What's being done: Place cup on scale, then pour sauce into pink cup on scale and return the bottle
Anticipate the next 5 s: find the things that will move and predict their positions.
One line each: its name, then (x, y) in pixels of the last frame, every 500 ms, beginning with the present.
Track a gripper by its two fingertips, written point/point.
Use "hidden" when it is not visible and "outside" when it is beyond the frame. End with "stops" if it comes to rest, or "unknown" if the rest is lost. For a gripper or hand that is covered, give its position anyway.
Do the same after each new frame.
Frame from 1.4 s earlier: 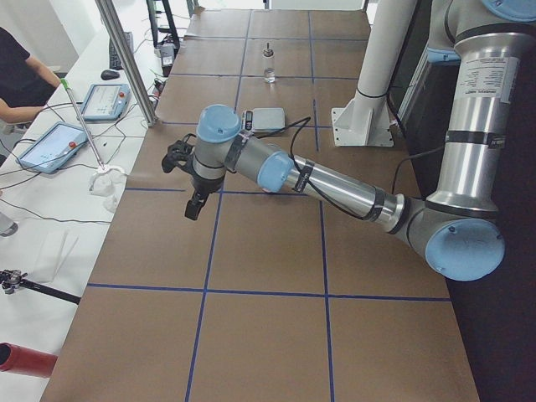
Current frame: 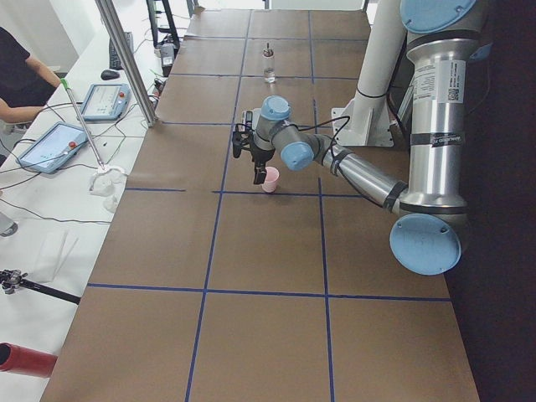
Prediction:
pink cup: (269, 179) (269, 179) (269, 179) (269, 179) (270, 176) (272, 173) (269, 159) (263, 134) (257, 110) (257, 101) (262, 104)
robot's left gripper: (256, 183)/(255, 163) (264, 188)/(263, 170) (267, 191)/(266, 173) (269, 194)/(268, 176) (272, 192)/(271, 176) (272, 183)/(272, 182) (273, 163)/(273, 162) (269, 128)/(268, 128) (260, 107)/(259, 107) (265, 106)/(265, 106) (268, 109)/(268, 109)

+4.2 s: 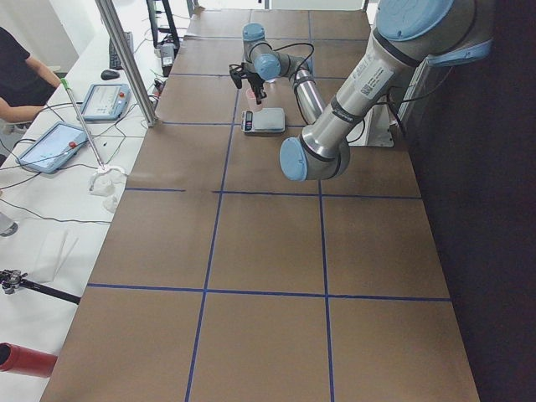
pink cup: (255, 100) (259, 103) (263, 106) (263, 109) (263, 111) (263, 111) (263, 111) hidden hidden hidden hidden
robot's left gripper: (260, 105)/(260, 104) (267, 108)/(267, 107) (268, 111)/(268, 111) (268, 114)/(267, 113) (271, 115)/(265, 105) (270, 112)/(263, 97) (270, 108)/(263, 93) (270, 113)/(265, 97) (270, 122)/(267, 105) (263, 142)/(265, 125) (246, 170)/(254, 154)
robot's right gripper: (260, 3)/outside (260, 1)/outside outside outside outside (276, 6)/(278, 1) (281, 30)/(285, 24) (288, 46)/(290, 38) (287, 54)/(288, 47) (284, 59)/(284, 51) (282, 64)/(282, 54)

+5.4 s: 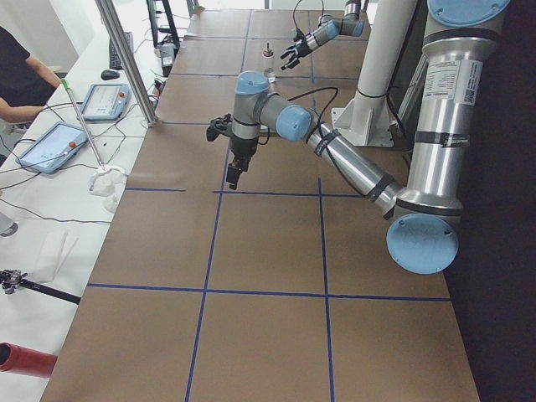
clear glass sauce bottle: (269, 65) (269, 65) (269, 65) (269, 65) (268, 65) (266, 64) (263, 62) (257, 55) (252, 48) stops
robot's left gripper: (233, 189)/(244, 173) (227, 196)/(239, 180) (226, 197)/(238, 181) (226, 198)/(238, 181) (226, 196)/(237, 179) (225, 195)/(237, 178) (225, 195)/(237, 178) (225, 196)/(236, 179) (218, 206)/(234, 190) (207, 246)/(226, 226) (203, 276)/(221, 252)
robot's right gripper: (281, 68)/(280, 58) (275, 71)/(274, 60) (269, 71)/(269, 59) (268, 72)/(268, 60) (266, 74)/(267, 62) (265, 73)/(265, 63) (259, 68)/(259, 62) (252, 58)/(250, 50) (247, 53)/(244, 43) (244, 51)/(241, 39) (247, 54)/(244, 40)

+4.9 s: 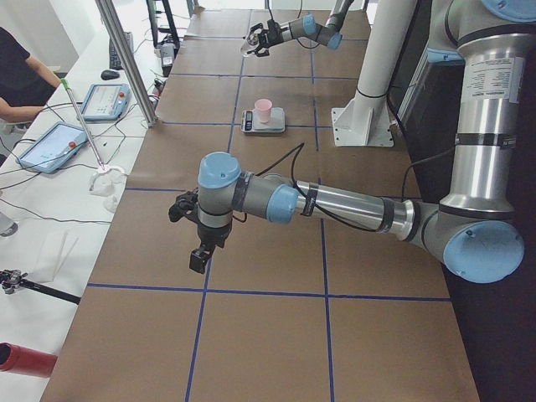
clear glass sauce bottle: (250, 44) (254, 55) (256, 63) (256, 65) (256, 67) (255, 67) (253, 65) stops
robot's left gripper: (202, 271)/(220, 248) (207, 286)/(223, 261) (207, 286)/(224, 261) (207, 287)/(224, 262) (207, 288)/(224, 263) (208, 288)/(224, 263) (208, 289)/(225, 264) (207, 288)/(224, 263) stops
robot's right gripper: (247, 53)/(243, 40) (252, 62)/(249, 48) (253, 71)/(251, 58) (252, 71)/(250, 59) (251, 71)/(249, 60) (249, 70)/(248, 59) (247, 67)/(246, 57) stops

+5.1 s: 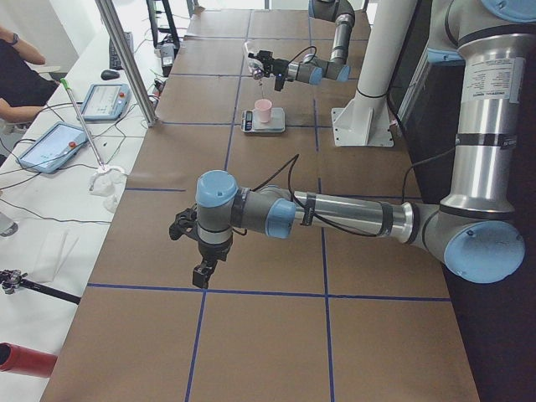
clear glass sauce bottle: (255, 62) (255, 66) (255, 70) (255, 72) (255, 73) (254, 73) (251, 72) (251, 65) (253, 58) (256, 54) (259, 53)
robot's left gripper: (205, 286)/(222, 261) (205, 286)/(222, 261) (205, 285)/(222, 260) (205, 284)/(222, 260) (205, 282)/(222, 257) (205, 277)/(223, 253) (205, 272)/(223, 249) (206, 266)/(223, 243) (207, 261)/(225, 238) stops
robot's right gripper: (248, 64)/(248, 55) (248, 69)/(248, 58) (249, 75)/(249, 62) (251, 80)/(250, 66) (251, 79)/(251, 66) (250, 80)/(250, 68) (246, 78)/(246, 69) (245, 71)/(245, 63) (249, 64)/(249, 57) (253, 59)/(254, 51) (254, 58)/(256, 51)

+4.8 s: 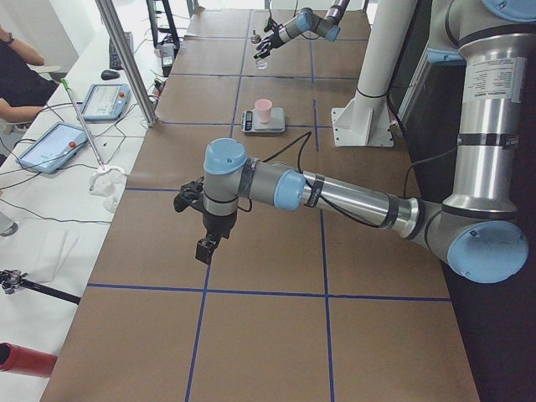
clear glass sauce bottle: (258, 52) (259, 55) (260, 59) (261, 59) (262, 60) (262, 60) stops
robot's right gripper: (254, 57)/(256, 50) (255, 60)/(257, 53) (257, 64)/(259, 57) (258, 66)/(260, 59) (258, 66)/(260, 59) (258, 66)/(260, 59) (258, 67)/(260, 60) (258, 67)/(260, 60) (259, 68)/(261, 58) stops

